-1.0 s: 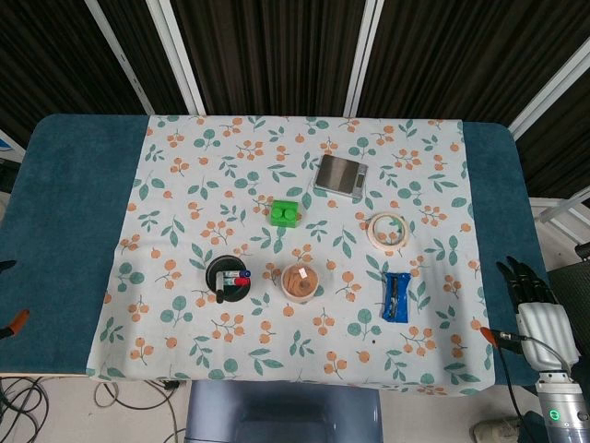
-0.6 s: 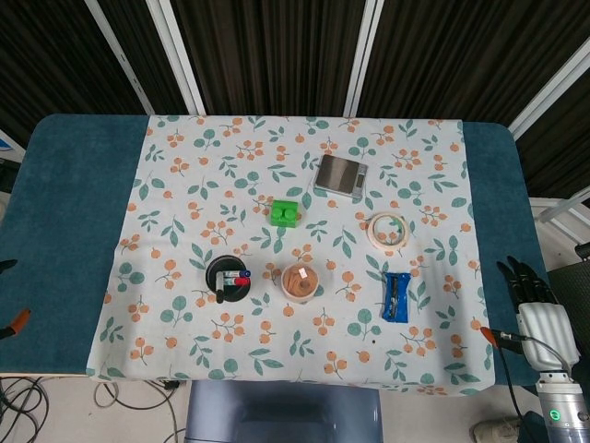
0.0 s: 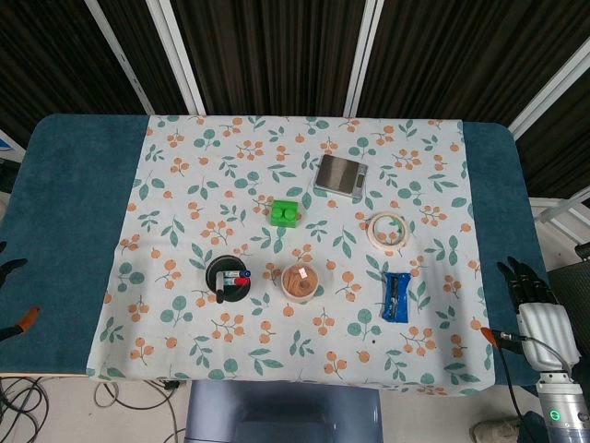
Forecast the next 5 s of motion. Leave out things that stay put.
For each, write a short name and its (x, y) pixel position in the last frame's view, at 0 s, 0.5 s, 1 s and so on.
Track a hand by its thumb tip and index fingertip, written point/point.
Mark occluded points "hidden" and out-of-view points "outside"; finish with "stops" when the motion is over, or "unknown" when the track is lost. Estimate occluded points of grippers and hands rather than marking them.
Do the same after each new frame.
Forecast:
left robot hand: (38, 308)/(27, 260) (81, 303)/(79, 257) (159, 292)/(171, 259) (196, 299)/(202, 273) (210, 299)/(216, 283) (214, 297)/(220, 286) (216, 297)/(222, 287) (218, 298)/(223, 289) (218, 298)/(223, 290) (219, 301)/(225, 292) (211, 293)/(216, 285)

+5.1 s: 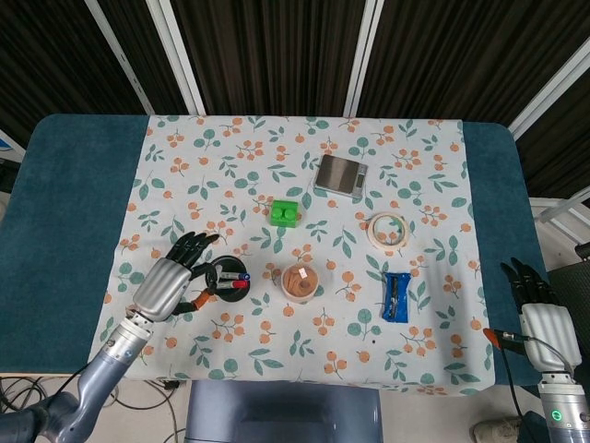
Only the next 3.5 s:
white marker with black cap: (215, 278) (178, 255) (161, 253) (162, 246) (190, 244) (223, 257) stops
left robot hand: (209, 292)/(214, 283) (168, 274)/(173, 264) (153, 264)/(158, 254) (169, 251)/(171, 243) (188, 246)/(189, 226) (207, 245)/(207, 204) (177, 235)/(173, 180) (103, 300)/(96, 247)

